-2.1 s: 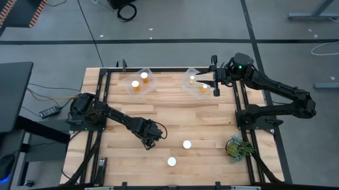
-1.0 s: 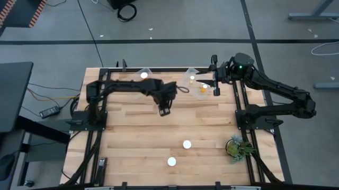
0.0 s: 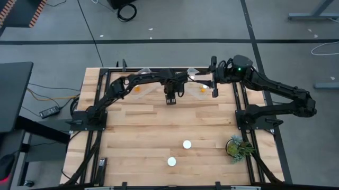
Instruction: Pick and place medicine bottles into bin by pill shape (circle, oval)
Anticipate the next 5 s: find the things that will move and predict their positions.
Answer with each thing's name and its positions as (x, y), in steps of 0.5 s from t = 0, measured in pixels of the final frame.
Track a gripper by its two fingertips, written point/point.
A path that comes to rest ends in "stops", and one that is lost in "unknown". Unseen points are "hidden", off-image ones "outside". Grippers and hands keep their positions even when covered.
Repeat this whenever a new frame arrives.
robot's left gripper: (170, 96)/(171, 99) (172, 96)/(172, 99) (171, 98)/(172, 101) (171, 96)/(171, 102) (169, 95)/(170, 103) (167, 88)/(168, 95) (163, 97)/(163, 103) (156, 102)/(156, 107) (154, 98)/(154, 102) (150, 91)/(150, 94) (148, 78)/(148, 81)
robot's right gripper: (195, 81)/(195, 74) (195, 81)/(195, 75) (195, 81)/(195, 75) (195, 81)/(195, 75) (195, 81)/(195, 75) (195, 83)/(195, 77) (194, 90)/(193, 84) (187, 94)/(187, 88) (178, 93)/(180, 88) (169, 88)/(171, 84) (166, 92)/(168, 88)

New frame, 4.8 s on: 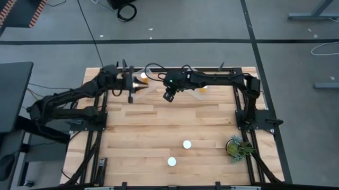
robot's right gripper: (166, 90)/(169, 86) (166, 97)/(169, 91) (168, 99)/(172, 93) (169, 99)/(172, 95) (171, 99)/(173, 95) (172, 93)/(174, 90) (175, 86)/(178, 83) (184, 84)/(186, 81) (194, 84)/(197, 81) (193, 88)/(196, 85) (193, 87)/(196, 86)

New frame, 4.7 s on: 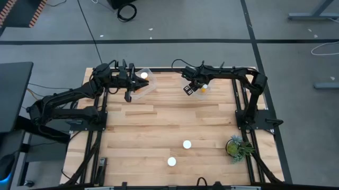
robot's right gripper: (194, 88)/(197, 86) (193, 88)/(196, 86) (192, 88)/(196, 85) (189, 85)/(195, 82) (187, 85)/(192, 80) (186, 104)/(190, 97) (185, 121)/(190, 114) (191, 139)/(196, 133) (193, 154)/(198, 147) (188, 151)/(193, 145) (184, 147)/(188, 140)

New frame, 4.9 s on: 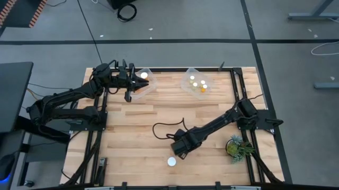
robot's right gripper: (185, 147)/(189, 141) (181, 142)/(186, 136) (177, 131)/(181, 125) (173, 120)/(177, 114) (172, 110)/(176, 104) (170, 107)/(174, 102) (170, 107)/(174, 101) (172, 112)/(176, 105) (173, 134)/(176, 126) (169, 155)/(172, 145) (167, 167)/(167, 157)

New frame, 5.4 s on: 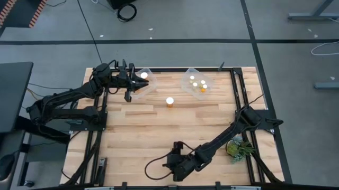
robot's right gripper: (167, 167)/(167, 157) (168, 167)/(168, 156) (170, 166)/(170, 155) (170, 162)/(170, 153) (164, 148)/(165, 140) (161, 133)/(162, 125) (159, 121)/(161, 114) (158, 116)/(160, 109) (156, 114)/(159, 107) (154, 114)/(157, 105) (161, 114)/(164, 104)

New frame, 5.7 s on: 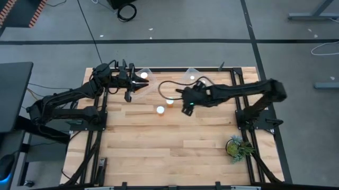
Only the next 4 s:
robot's left gripper: (149, 81)/(149, 84) (148, 80)/(148, 83) (151, 81)/(151, 83) (154, 90)/(154, 92) (152, 105)/(154, 110) (152, 110)/(154, 119) (156, 107)/(159, 116) (160, 107)/(163, 116) (161, 107)/(163, 114)
robot's right gripper: (183, 102)/(188, 93) (194, 88)/(199, 78) (202, 83)/(207, 71) (200, 82)/(203, 70) (198, 76)/(202, 64) (198, 79)/(201, 68) (197, 83)/(200, 71) stops

